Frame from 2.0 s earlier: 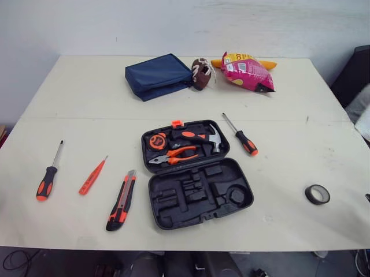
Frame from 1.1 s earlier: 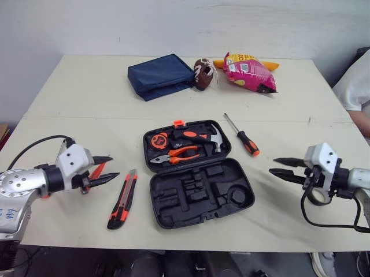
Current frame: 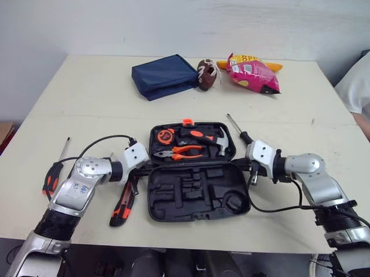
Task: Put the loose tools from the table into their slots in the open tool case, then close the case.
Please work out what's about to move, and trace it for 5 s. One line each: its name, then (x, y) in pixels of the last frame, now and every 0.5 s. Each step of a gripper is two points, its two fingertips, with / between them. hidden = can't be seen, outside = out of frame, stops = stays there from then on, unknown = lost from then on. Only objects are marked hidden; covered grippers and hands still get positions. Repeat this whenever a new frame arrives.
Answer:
black and orange Phillips screwdriver: (55, 171) (55, 171) (54, 171) (53, 173) (49, 175) (51, 173) (54, 172) (67, 172) (119, 174) (172, 176) (183, 176)
left gripper: (157, 166)/(155, 171) (120, 161)/(122, 167) (91, 157)/(95, 163) outside (3, 180)/(14, 190) (20, 180)/(31, 187) (37, 180)/(49, 183) (61, 179)/(71, 181) (109, 176)/(114, 180) (158, 173)/(157, 180) (170, 172)/(168, 179)
right gripper: (230, 161)/(231, 166) (261, 159)/(259, 166) (298, 162)/(291, 172) (339, 171)/(319, 192) (287, 140)/(273, 167) (272, 147)/(262, 176) (258, 153)/(250, 185) (246, 158)/(241, 192) stops

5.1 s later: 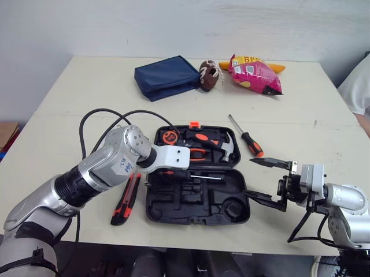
orange voltage tester pen: (99, 174) (100, 173) (101, 173) (101, 173) (102, 173) (104, 172) (106, 172) (104, 173) (101, 174) stops
left gripper: (170, 171)/(168, 179) (172, 168)/(170, 175) (175, 164)/(173, 170) (182, 161)/(179, 166) (187, 163)/(185, 167) (199, 166)/(197, 169) (172, 168)/(173, 172) (86, 170)/(94, 178) (0, 173)/(16, 183) (38, 150)/(61, 163) (132, 133)/(145, 160)
right gripper: (249, 160)/(243, 192) (249, 160)/(243, 192) (250, 164)/(245, 196) (254, 170)/(248, 202) (256, 169)/(249, 200) (258, 167)/(249, 197) (259, 166)/(249, 194) outside outside outside (277, 137)/(257, 150)

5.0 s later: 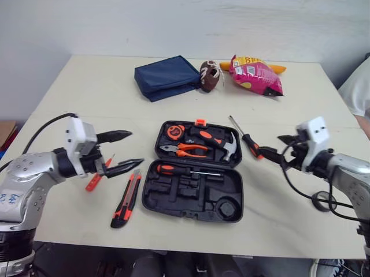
black and orange flathead screwdriver: (249, 140) (248, 131) (247, 121) (234, 135) (209, 176) (210, 182) stops
left gripper: (132, 133)/(145, 160) (140, 136)/(151, 165) (148, 140)/(158, 171) (146, 152)/(155, 185) (135, 173)/(141, 207) (136, 170)/(142, 204) (137, 167)/(144, 200) stops
right gripper: (277, 137)/(257, 150) (270, 131)/(254, 142) (263, 124)/(251, 135) (246, 138)/(240, 149) (223, 173)/(221, 188) (223, 178)/(221, 190) (221, 176)/(220, 187) (221, 176)/(220, 187) (222, 177)/(220, 191) (217, 179)/(213, 194) (203, 179)/(201, 187)

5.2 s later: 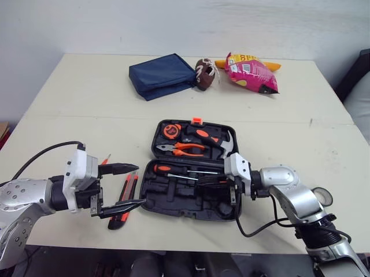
orange voltage tester pen: (95, 176) (95, 176) (95, 176) (98, 175) (97, 175) (94, 177) (94, 177) (97, 175) (103, 173) (133, 173) (163, 175)
left gripper: (139, 167)/(147, 200) (139, 167)/(147, 199) (141, 167)/(150, 197) (99, 154)/(115, 179) (43, 159)/(56, 175) (0, 170)/(15, 181) (28, 170)/(56, 179) (81, 177)/(105, 182) (92, 175)/(106, 178) (122, 173)/(127, 180) (152, 172)/(149, 182)
right gripper: (198, 179)/(196, 184) (195, 178)/(194, 183) (194, 178)/(193, 182) (260, 154)/(254, 165) (295, 141)/(286, 156) outside (304, 138)/(288, 167) (251, 151)/(246, 190) (245, 153)/(239, 191) (247, 152)/(240, 189) (250, 153)/(244, 188)

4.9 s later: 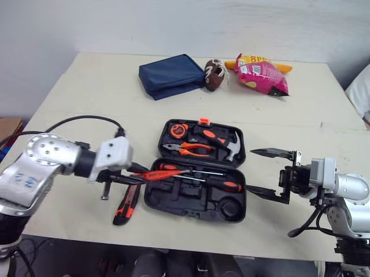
orange voltage tester pen: (161, 174) (172, 180) (180, 184) (177, 182) stops
left gripper: (150, 171)/(147, 182) (162, 175)/(160, 185) (170, 179)/(169, 187) (167, 177)/(166, 185) (168, 173)/(166, 182) (172, 169)/(168, 179) (175, 165)/(171, 177) (179, 167)/(174, 177) (182, 173)/(177, 179) (184, 178)/(179, 182) (108, 176)/(118, 182)
right gripper: (249, 151)/(243, 186) (253, 158)/(246, 192) (257, 163)/(249, 197) (257, 164)/(249, 198) (256, 164)/(248, 198) (254, 165)/(246, 198) (253, 165)/(245, 198) (252, 164)/(244, 197) (251, 162)/(243, 194) (251, 159)/(242, 192) outside

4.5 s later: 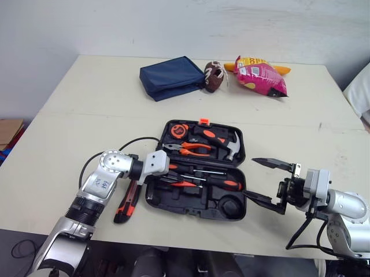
orange and black utility knife: (129, 196) (128, 197) (126, 198) (125, 199) (126, 199) (128, 197) (129, 193) (136, 187) (157, 187) (181, 197) (183, 201)
left gripper: (184, 178)/(179, 182) (108, 176)/(118, 182) (32, 173)/(56, 182) (30, 172)/(59, 182) (88, 184)/(114, 194) (115, 197)/(140, 205) (117, 193)/(138, 198) (130, 186)/(139, 194) (152, 182)/(152, 199) (171, 191)/(173, 204) (173, 195)/(174, 209)
right gripper: (251, 159)/(242, 192) outside outside outside (267, 156)/(258, 188) (254, 154)/(247, 187) (254, 155)/(246, 187) (257, 159)/(249, 192) (260, 158)/(252, 191) (260, 155)/(251, 188) (262, 158)/(253, 190)

